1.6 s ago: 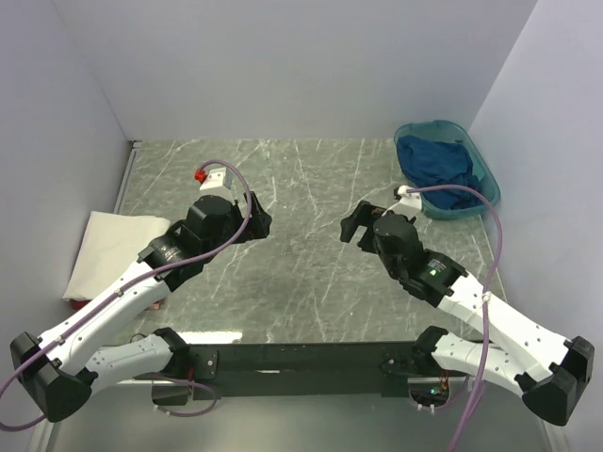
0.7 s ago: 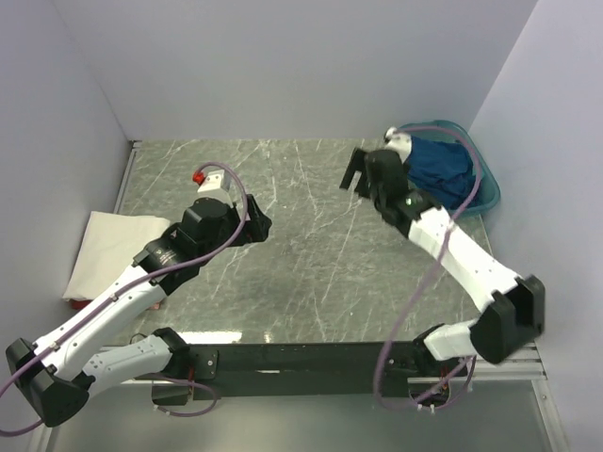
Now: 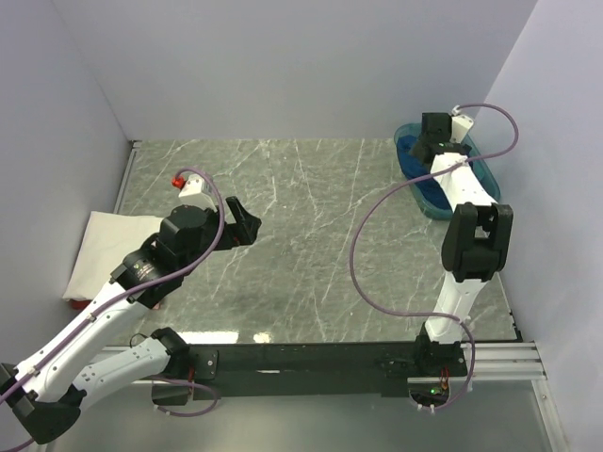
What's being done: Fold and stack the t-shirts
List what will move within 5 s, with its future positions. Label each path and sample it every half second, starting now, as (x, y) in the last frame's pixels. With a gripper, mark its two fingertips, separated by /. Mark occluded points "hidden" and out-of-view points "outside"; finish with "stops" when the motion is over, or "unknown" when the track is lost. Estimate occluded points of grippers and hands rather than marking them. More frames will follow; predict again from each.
blue t-shirt: (438, 170) (439, 170) (433, 171) (398, 173) (364, 183) (327, 268) (315, 266) (305, 261) (293, 242) stops
robot's left gripper: (227, 223)/(259, 220) (228, 224)/(260, 220) (230, 224)/(262, 221) (235, 222)/(266, 217) (236, 221)/(267, 215) (249, 260)/(273, 255) (272, 299)/(292, 298) (247, 251)/(247, 251) (237, 192)/(245, 185) (234, 227)/(243, 220) (241, 274)/(249, 269)
robot's right gripper: (423, 156)/(446, 170) (420, 174)/(436, 184) (442, 154)/(442, 154) (442, 79)/(442, 79) (426, 75)/(426, 75) (357, 214)/(375, 221) (367, 237)/(385, 244) (364, 236)/(382, 244) (358, 244)/(375, 251) (355, 248)/(368, 253) (352, 249)/(365, 254)

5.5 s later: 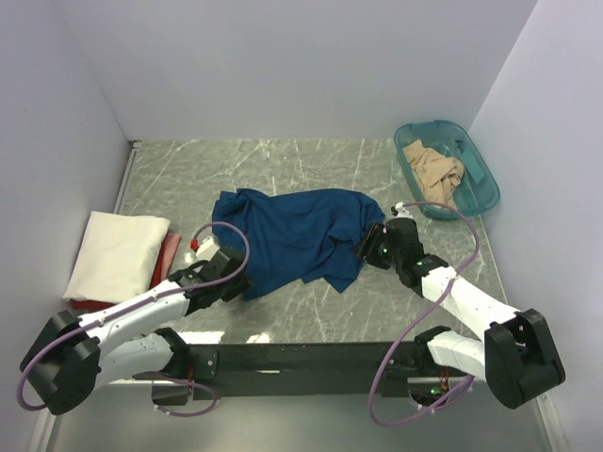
blue t-shirt: (294, 237) (294, 237) (294, 237) (295, 235) (295, 233) (296, 231) (301, 228) (317, 217) (304, 214) (287, 158) (287, 129)
robot's left gripper: (240, 287)/(250, 281) (241, 289)/(250, 282) (245, 286)/(247, 284) (239, 268)/(239, 268) (229, 263)/(229, 263) (223, 256)/(223, 256) (208, 233)/(208, 233) (168, 179)/(168, 179) (148, 136)/(148, 136) (160, 65)/(160, 65) (147, 128)/(147, 128)
robot's right gripper: (352, 249)/(364, 254) (352, 250)/(364, 255) (352, 250)/(365, 255) (353, 250)/(366, 255) (348, 250)/(359, 254) (358, 250)/(359, 251) (381, 215)/(381, 215) (437, 174)/(437, 174) (441, 138)/(441, 138) (388, 61)/(388, 61) (383, 140)/(383, 140)

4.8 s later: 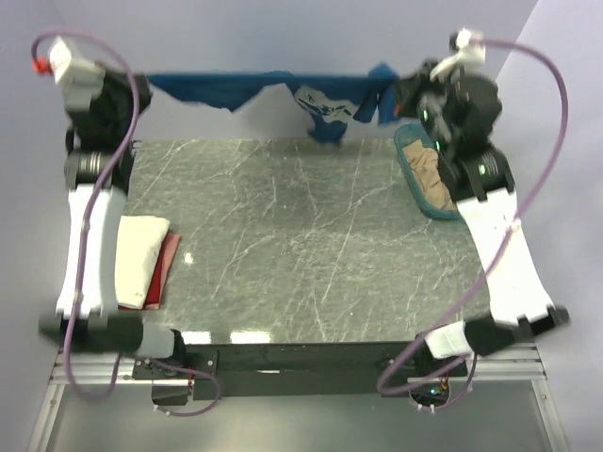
blue t-shirt: (287, 97) (285, 195) (282, 199) (281, 201) (281, 201) (281, 201) (282, 203) (283, 206) stops
robot's left gripper: (142, 76)/(142, 76) (178, 240)/(178, 240) (173, 248)/(173, 248) (176, 245)/(176, 245) (177, 248)/(177, 248) (177, 248)/(177, 248) (177, 249)/(177, 249) (175, 253)/(175, 253) (177, 264)/(177, 264) stops
robot's right gripper: (396, 80)/(396, 80) (358, 239)/(374, 242) (371, 234)/(388, 241) (372, 251)/(383, 257) (375, 256)/(378, 258) (376, 264)/(380, 266) (390, 261)/(390, 261) (384, 271)/(390, 275) (361, 254)/(370, 258) (348, 254)/(357, 258) (346, 255)/(346, 255)

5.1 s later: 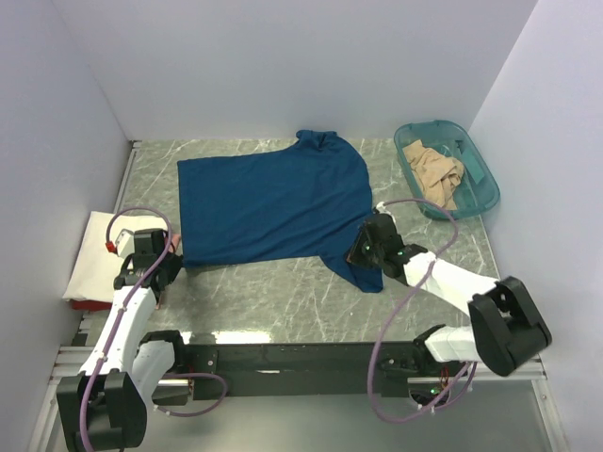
blue t-shirt: (282, 208) (283, 212) (284, 216) (284, 216) (284, 216) (287, 214) (296, 213) stops
robot's left gripper: (177, 263)/(177, 263) (177, 264)/(177, 264) (178, 266)/(178, 266) (178, 266)/(178, 266) (178, 265)/(178, 265) (179, 265)/(179, 265) (179, 272)/(183, 265) (193, 282)/(198, 273) (196, 292)/(202, 282) (198, 295)/(204, 285) (203, 291)/(205, 288)
robot's right gripper: (344, 256)/(344, 256) (321, 287)/(321, 287) (314, 289)/(330, 291) (380, 241)/(389, 248) (375, 245)/(384, 252) (378, 241)/(378, 241) (409, 226)/(409, 226) (406, 227)/(406, 227) stops

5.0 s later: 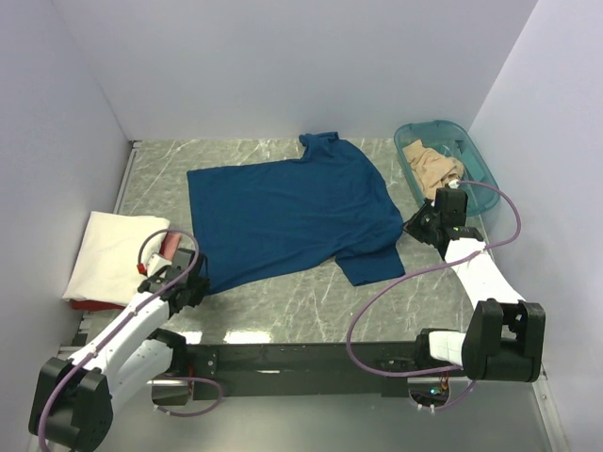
blue t-shirt: (296, 216) (295, 211) (294, 206) (306, 228) (299, 129) (296, 117) (293, 192) (290, 198) (290, 198) (290, 198) (291, 203)
robot's left gripper: (203, 291)/(205, 288) (190, 256)/(190, 256) (132, 191)/(132, 191) (123, 145)/(123, 145) (132, 54)/(132, 54) (142, 112)/(142, 112) (180, 228)/(180, 228) (182, 239)/(182, 239) (182, 239)/(182, 239) (181, 243)/(181, 243) (178, 254)/(178, 254)
robot's right gripper: (403, 226)/(403, 226) (407, 217)/(407, 217) (451, 165)/(451, 165) (484, 131)/(484, 131) (448, 46)/(448, 46) (423, 102)/(423, 102) (395, 200)/(397, 202) (384, 219)/(394, 227) (379, 243)/(387, 250) (380, 245)/(380, 245) (392, 256)/(392, 256)

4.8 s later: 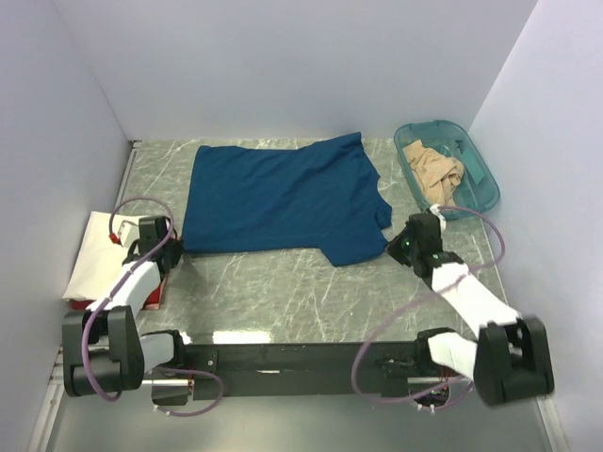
blue t-shirt: (289, 200) (292, 208) (295, 216) (295, 214) (295, 208) (294, 202) stops
robot's left gripper: (179, 248)/(179, 248) (177, 256)/(177, 256) (177, 262)/(177, 262) (188, 235)/(188, 235) (190, 229)/(190, 229) (184, 224)/(184, 224) (185, 216)/(185, 216) (187, 217)/(187, 217) (187, 216)/(194, 206) (195, 224)/(203, 213) (200, 227)/(208, 217)
robot's right gripper: (386, 247)/(386, 247) (397, 270)/(397, 270) (391, 284)/(391, 284) (387, 235)/(387, 235) (386, 216)/(386, 216) (389, 212)/(389, 212) (389, 212)/(389, 212) (386, 208)/(386, 208) (381, 190)/(390, 197) (360, 218)/(369, 224) (355, 225)/(368, 233)

